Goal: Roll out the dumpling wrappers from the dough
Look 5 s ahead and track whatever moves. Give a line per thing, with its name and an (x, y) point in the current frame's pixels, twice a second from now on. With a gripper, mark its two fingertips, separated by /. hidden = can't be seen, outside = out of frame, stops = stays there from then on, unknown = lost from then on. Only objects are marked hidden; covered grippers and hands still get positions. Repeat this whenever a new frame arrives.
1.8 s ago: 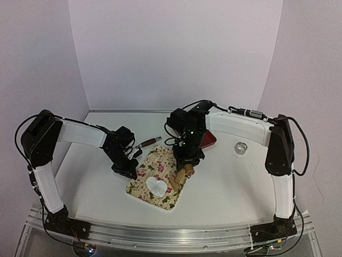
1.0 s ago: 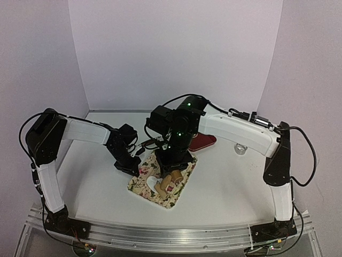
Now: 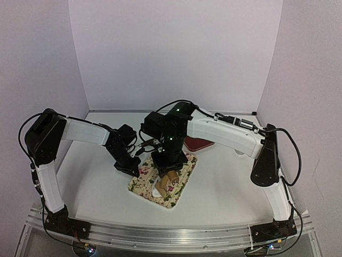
white dough: (160, 188) (160, 188) (160, 188) (159, 188) (158, 189) (158, 189) (160, 190) (165, 189) (172, 188) (177, 186) (176, 187)
wooden roller: (166, 183) (163, 181) (162, 181) (162, 181) (161, 181) (165, 179) (170, 178) (177, 177) (185, 175) (193, 173) (191, 174)
right gripper: (161, 177)/(169, 179) (158, 176)/(166, 178) (158, 176)/(166, 178) (157, 176)/(165, 178) (157, 176)/(165, 178) (163, 173)/(170, 176) (169, 171)/(175, 175) (176, 170)/(182, 173) (183, 169)/(189, 172) (191, 167)/(197, 170) (190, 167)/(196, 170)

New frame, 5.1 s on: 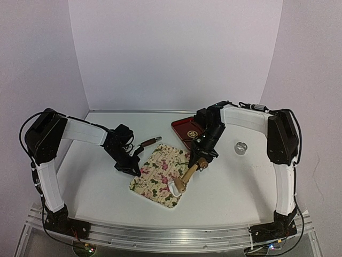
floral tray: (164, 176) (162, 176) (161, 177) (160, 174) (159, 169) (158, 167) (159, 166) (158, 166) stops
white dough: (176, 188) (170, 193) (167, 196) (169, 190) (172, 181) (174, 176) (174, 172) (172, 172) (169, 174) (167, 175) (163, 175)
wooden roller: (190, 174) (182, 178) (177, 180) (180, 176) (183, 168) (186, 164) (187, 159) (183, 160) (178, 163) (173, 165) (170, 165)
right gripper: (189, 168)/(195, 171) (180, 172)/(186, 175) (174, 175)/(181, 177) (177, 170)/(184, 173) (181, 162)/(188, 165) (184, 158)/(190, 161) (186, 153)/(192, 156) (182, 153)/(188, 156) (176, 157)/(182, 160) (171, 159)/(177, 162) (167, 159)/(174, 162)

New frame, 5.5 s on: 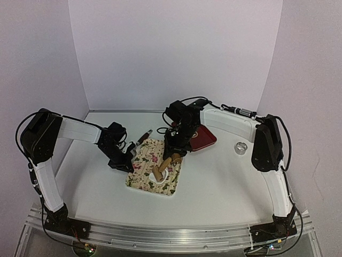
floral tray: (154, 167) (154, 167) (153, 167) (153, 167) (151, 168) (151, 168) (150, 168) (150, 168) (149, 166) (148, 164) (147, 163)
white dough: (159, 176) (156, 177) (156, 177) (163, 176) (161, 175) (161, 176) (158, 176) (153, 177) (156, 174) (161, 170) (163, 169)
wooden roller: (166, 165) (163, 166) (165, 168) (173, 168) (172, 164) (172, 171) (168, 174) (164, 176) (169, 173) (175, 168) (178, 165)
metal scraper with wooden handle: (136, 146) (136, 146) (136, 146) (136, 146) (134, 146) (134, 146) (134, 146) (134, 146) (132, 145) (129, 143) (128, 143)
left gripper: (131, 173)/(134, 171) (131, 173)/(133, 171) (131, 173)/(133, 171) (130, 173)/(133, 171) (128, 173)/(130, 171) (128, 173)/(130, 171) (128, 173)/(130, 171) (127, 173)/(129, 171) (126, 172)/(128, 170) stops
right gripper: (164, 160)/(170, 163) (161, 160)/(167, 164) (163, 161)/(169, 165) (171, 161)/(177, 165) (169, 158)/(176, 161) (170, 165)/(176, 168) (166, 168)/(173, 171) (161, 169)/(168, 173) (167, 166)/(173, 170) (174, 162)/(180, 166) (177, 159)/(183, 163)

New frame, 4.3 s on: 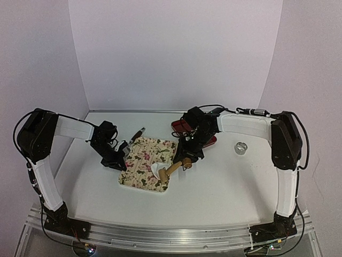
white dough: (160, 171) (162, 169) (166, 173) (170, 177) (176, 177) (179, 173) stops
wooden roller: (175, 169) (177, 167) (180, 156) (183, 148) (188, 155) (207, 150) (205, 161) (198, 166) (184, 157) (183, 146) (211, 145)
left gripper: (125, 171)/(127, 169) (125, 171)/(127, 170) (122, 170)/(124, 169) (121, 170)/(123, 169) (126, 173)/(128, 172) (121, 164)/(133, 164) (139, 161)/(152, 157) (132, 160)/(146, 156) (120, 163)/(134, 159) (123, 162)/(136, 158) (157, 164)/(169, 160)
right gripper: (173, 162)/(179, 166) (176, 161)/(182, 165) (179, 149)/(184, 153) (181, 141)/(187, 146) (186, 148)/(193, 152) (205, 143)/(211, 147) (203, 154)/(209, 158) (196, 159)/(203, 163) (182, 150)/(188, 154) (182, 139)/(188, 143) (210, 138)/(215, 142)

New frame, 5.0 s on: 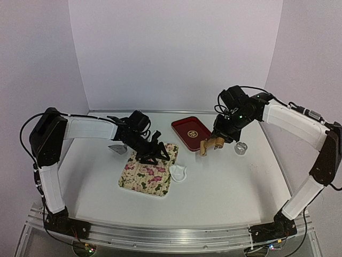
white dough: (177, 173) (179, 172) (180, 171) (166, 162) (155, 163) (148, 167) (147, 167) (147, 167) (148, 167) (149, 167) (151, 167)
wooden roller: (211, 145) (213, 145) (214, 146) (210, 145) (196, 144) (164, 152) (158, 155) (154, 158) (152, 160) (151, 161) (154, 160)
left gripper: (157, 164)/(169, 160) (165, 166)/(173, 163) (173, 167)/(176, 165) (158, 159)/(161, 157) (145, 158)/(150, 156) (130, 161)/(142, 159) (126, 168)/(134, 167) (125, 173)/(129, 172) (126, 173)/(128, 171) stops
right gripper: (210, 138)/(215, 142) (212, 139)/(217, 143) (214, 139)/(219, 144) (210, 138)/(215, 143) (195, 137)/(202, 141) (162, 145)/(169, 149) (155, 148)/(162, 152) (151, 151)/(158, 155) (150, 153)/(156, 157) (150, 154)/(156, 159) (153, 153)/(159, 157)

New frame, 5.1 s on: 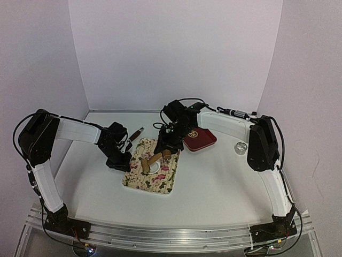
white dough: (152, 167) (152, 167) (152, 167) (153, 166) (155, 166) (157, 165) (160, 164) (164, 161) (167, 159) (164, 159) (157, 159)
wooden roller: (155, 160) (156, 159) (155, 159) (157, 158) (160, 158) (163, 157) (167, 156) (174, 154) (180, 152) (178, 151) (170, 150)
right gripper: (154, 153)/(160, 157) (155, 153)/(161, 157) (155, 153)/(160, 156) (157, 152)/(162, 156) (160, 151)/(165, 155) (163, 150)/(168, 154) (167, 149)/(172, 153) (173, 147)/(179, 151) (179, 145)/(185, 149) (177, 144)/(182, 148) (170, 144)/(175, 148)

